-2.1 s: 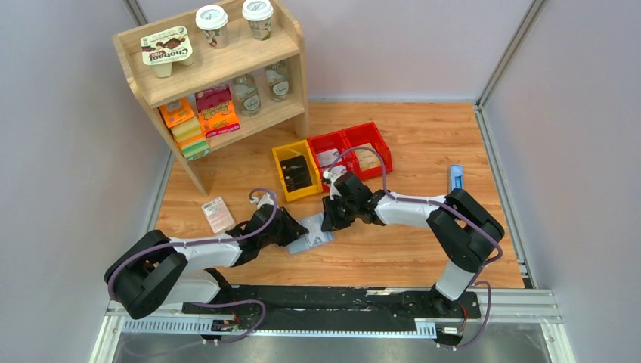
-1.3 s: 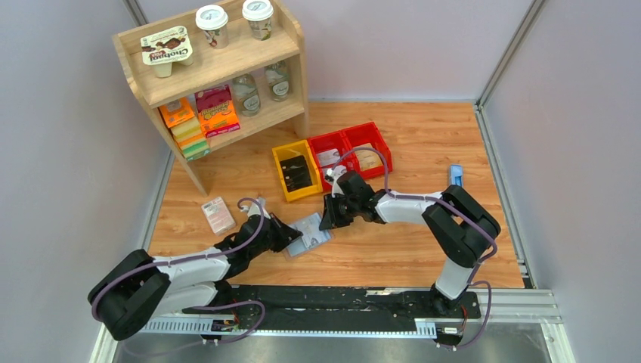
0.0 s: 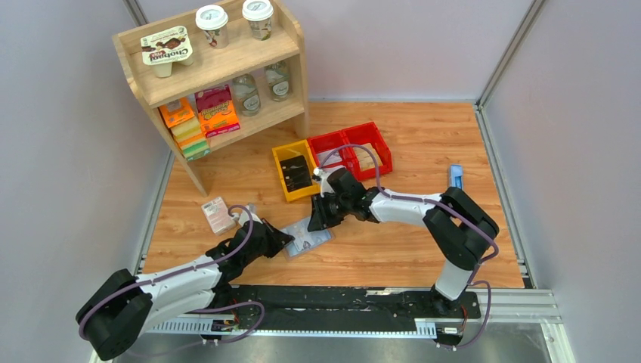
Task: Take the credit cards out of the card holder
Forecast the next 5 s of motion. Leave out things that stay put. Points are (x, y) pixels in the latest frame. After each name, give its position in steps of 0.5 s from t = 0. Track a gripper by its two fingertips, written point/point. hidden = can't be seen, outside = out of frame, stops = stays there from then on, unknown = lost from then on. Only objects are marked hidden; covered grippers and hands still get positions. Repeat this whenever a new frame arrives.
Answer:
white credit card: (303, 237) (303, 237) (302, 236) (299, 227) (297, 208) (313, 173) (322, 158) (325, 158) (339, 143) (339, 152) (335, 167)
robot's left gripper: (292, 237)/(292, 237) (293, 235)/(293, 235) (295, 233)/(296, 232) (291, 227)/(291, 227) (291, 208)/(291, 208) (312, 167)/(312, 167) (316, 161)/(316, 161) (313, 166)/(313, 163) (281, 178)/(292, 174) (273, 206)/(288, 211) (279, 208)/(292, 212)
robot's right gripper: (309, 229)/(313, 227) (306, 234)/(310, 233) (306, 234)/(309, 233) (308, 231)/(313, 230) (312, 199)/(329, 198) (317, 185)/(326, 188) (322, 171)/(327, 173) (327, 169)/(327, 169) (345, 150)/(345, 150) (350, 160)/(350, 160) (339, 168)/(339, 168)

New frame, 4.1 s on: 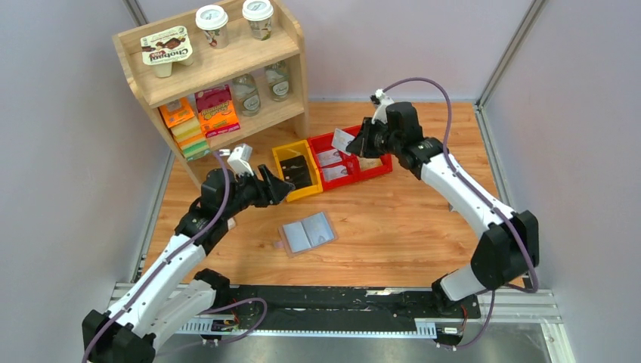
white credit card: (343, 141) (338, 156) (335, 167) stops
robot's left gripper: (280, 187)/(293, 186) (274, 208)/(289, 213) (279, 209)/(293, 213) (281, 211)/(295, 214) (285, 215)/(297, 217) (290, 224)/(296, 224) (287, 238)/(293, 238) (288, 239)/(293, 239) (291, 239)/(291, 239) (291, 239)/(291, 239) (279, 235)/(286, 234)
robot's right gripper: (348, 149)/(348, 149) (348, 161)/(348, 161) (338, 172)/(338, 172) (340, 170)/(343, 169) (343, 161)/(356, 157) (320, 217)/(337, 211) (311, 230)/(328, 225) (313, 234)/(327, 230) (310, 234)/(322, 230) (291, 244)/(303, 239) (297, 244)/(301, 242)

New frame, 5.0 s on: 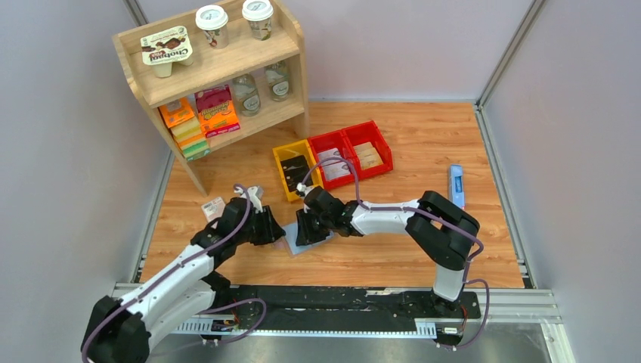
robot's left gripper: (278, 233)/(285, 232) (290, 227)/(295, 226) (299, 222)/(306, 220) (302, 229)/(309, 224) (305, 228)/(310, 224) (308, 221)/(309, 220) (306, 225)/(306, 225) (301, 228)/(302, 227) (298, 228)/(302, 224) (305, 228)/(309, 223) (308, 225)/(308, 225)
robot's right gripper: (297, 244)/(300, 243) (305, 237)/(306, 237) (318, 223)/(323, 222) (321, 229)/(325, 227) (324, 231)/(328, 230) (323, 231)/(327, 230) (324, 230)/(328, 229) (325, 228)/(329, 228) (322, 216)/(327, 215) (322, 221)/(324, 221) (322, 220)/(323, 220)

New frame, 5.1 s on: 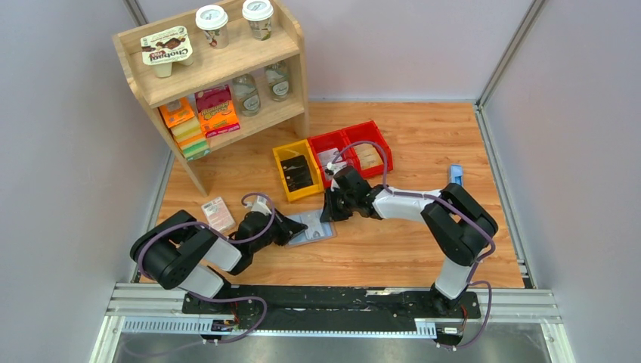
robot's left gripper: (307, 226)/(307, 226) (305, 224)/(305, 224) (295, 231)/(295, 231) (294, 232)/(294, 232) (298, 231)/(298, 231) (296, 229)/(296, 228) (294, 230)/(296, 228) (290, 231)/(294, 227) (297, 230)/(299, 228) (300, 226)/(300, 226) (293, 224)/(293, 224)
robot's right gripper: (322, 220)/(323, 219) (324, 217)/(325, 217) (326, 218)/(327, 218) (317, 217)/(320, 217) (310, 226)/(312, 226) (311, 225)/(313, 225) (312, 225)/(314, 224) stops

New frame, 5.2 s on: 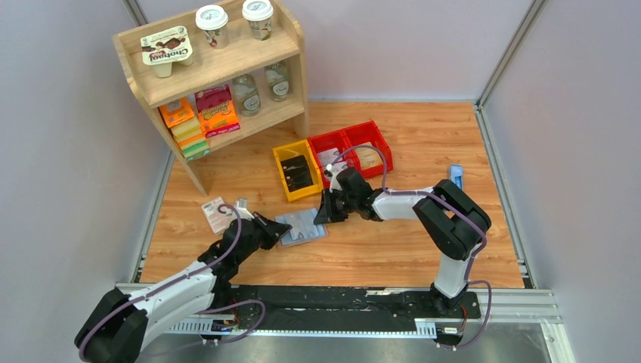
white credit card: (297, 228) (289, 233) (284, 217) (286, 193) (290, 169) (295, 155) (316, 146) (340, 154) (336, 163) stops
robot's left gripper: (290, 225)/(290, 225) (280, 236)/(280, 236) (277, 218)/(277, 218) (288, 187)/(288, 187) (288, 166)/(288, 166) (288, 163)/(288, 163) (274, 170)/(277, 167) (265, 193)/(280, 195) (258, 206)/(274, 208) (258, 213)/(272, 213) (258, 216)/(272, 216)
robot's right gripper: (316, 222)/(317, 222) (317, 223)/(319, 223) (320, 214)/(327, 214) (308, 196)/(319, 199) (298, 174)/(306, 177) (293, 167)/(294, 168) (320, 152)/(320, 152) (345, 160)/(345, 160) (337, 171)/(337, 171) (334, 176)/(335, 175) (338, 170)/(340, 169)

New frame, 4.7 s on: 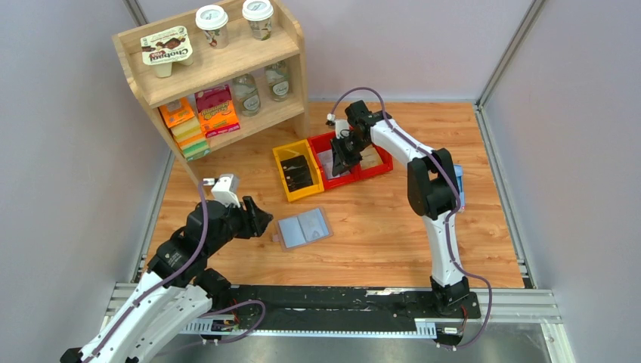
robot's left gripper: (258, 215)/(272, 215) (259, 218)/(272, 218) (276, 222)/(289, 222) (283, 235)/(291, 235) (278, 242)/(284, 242) (281, 241)/(286, 240) (283, 240)/(287, 240) (278, 242)/(284, 241) (268, 236)/(277, 234) (280, 224)/(288, 222) (286, 228)/(293, 225)
robot's right gripper: (335, 174)/(337, 174) (338, 163)/(344, 162) (333, 158)/(350, 154) (309, 218)/(327, 212) (306, 232)/(324, 226) (309, 233)/(320, 229) (303, 235)/(313, 231) (295, 236)/(311, 230) (293, 237)/(311, 229) (306, 224)/(316, 220) (311, 220)/(314, 219)

